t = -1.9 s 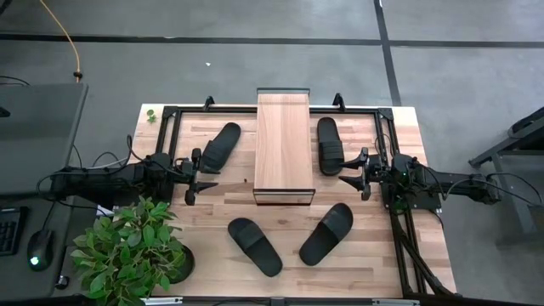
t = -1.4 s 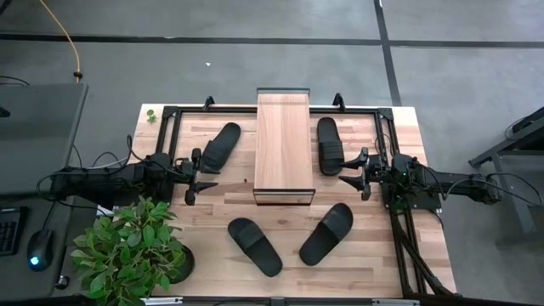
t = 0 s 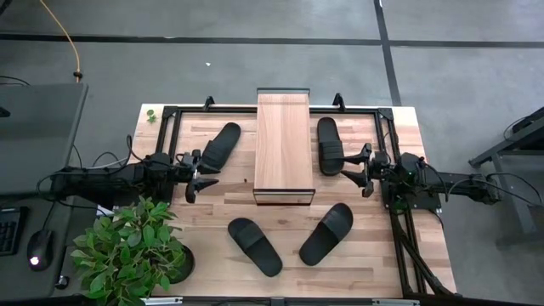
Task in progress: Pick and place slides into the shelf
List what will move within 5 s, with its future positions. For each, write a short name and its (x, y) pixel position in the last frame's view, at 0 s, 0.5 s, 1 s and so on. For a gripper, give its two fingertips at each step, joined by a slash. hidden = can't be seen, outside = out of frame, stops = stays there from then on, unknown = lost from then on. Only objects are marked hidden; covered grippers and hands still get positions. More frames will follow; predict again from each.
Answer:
robot's left gripper: (220, 173)/(220, 181) (220, 166)/(220, 174) (216, 156)/(216, 163) stops
robot's right gripper: (340, 170)/(340, 159) (343, 160)/(344, 150) (344, 160)/(344, 151) (340, 175)/(339, 169) (340, 184)/(340, 179) (339, 197)/(340, 191) (340, 204)/(342, 198) (339, 209)/(341, 203) (337, 216)/(339, 210) (334, 223)/(336, 217) (333, 225)/(335, 219)

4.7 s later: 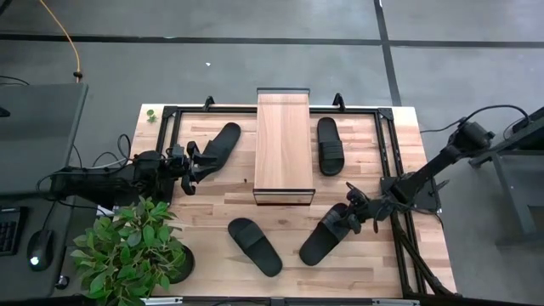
black slide sandal: (326, 234) (326, 234) (326, 234) (325, 234) (324, 231) (317, 222) (311, 212) (307, 199) (299, 187) (294, 177) (292, 168)
robot's right gripper: (333, 225)/(335, 219) (333, 225)/(335, 219) (334, 224)/(335, 222) (334, 223)/(334, 223) (332, 223)/(332, 223) (329, 221)/(329, 221) (323, 209)/(323, 209) (323, 201)/(323, 201) (315, 193)/(315, 193) (311, 179)/(311, 179) (308, 168)/(308, 168)

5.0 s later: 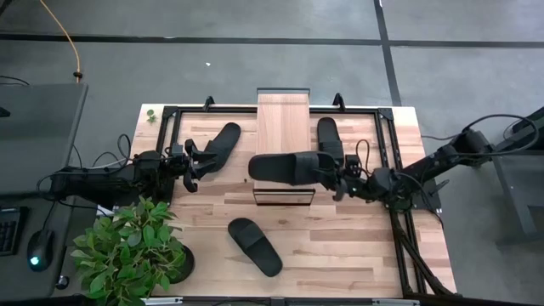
robot's right gripper: (308, 168)/(308, 168) (304, 166)/(304, 166) (305, 170)/(305, 170) (300, 172)/(300, 172) (300, 173)/(300, 173) (302, 175)/(302, 175) (301, 176)/(301, 176) (301, 177)/(302, 175) (301, 177)/(302, 175) (303, 178)/(304, 176) (304, 182)/(305, 180)

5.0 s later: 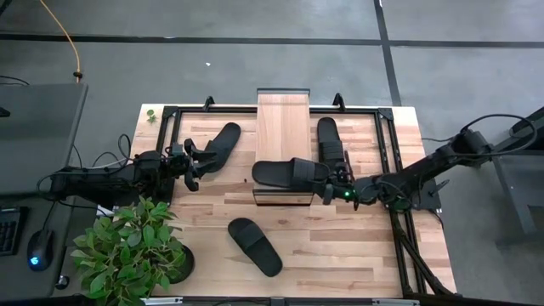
robot's right gripper: (304, 182)/(305, 180) (310, 180)/(312, 178) (303, 183)/(304, 180) (302, 184)/(304, 181) (298, 181)/(302, 177) (298, 188)/(302, 184) (296, 189)/(301, 182) (296, 191)/(301, 182) (301, 186)/(308, 177) (305, 169)/(314, 160) (320, 161)/(330, 152)

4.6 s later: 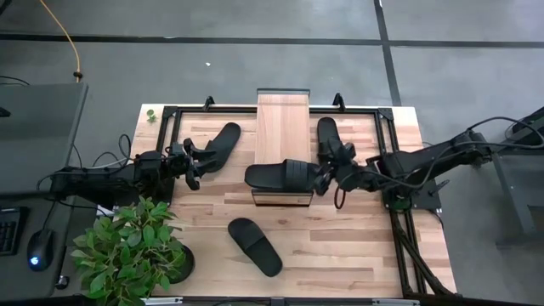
robot's right gripper: (308, 164)/(317, 155) (323, 159)/(334, 149) (328, 157)/(338, 148) (333, 156)/(343, 147) (339, 165)/(347, 155) (332, 173)/(337, 162) (335, 166)/(341, 156) (335, 163)/(342, 153) (333, 163)/(340, 153) (331, 159)/(338, 150) (331, 157)/(336, 149)

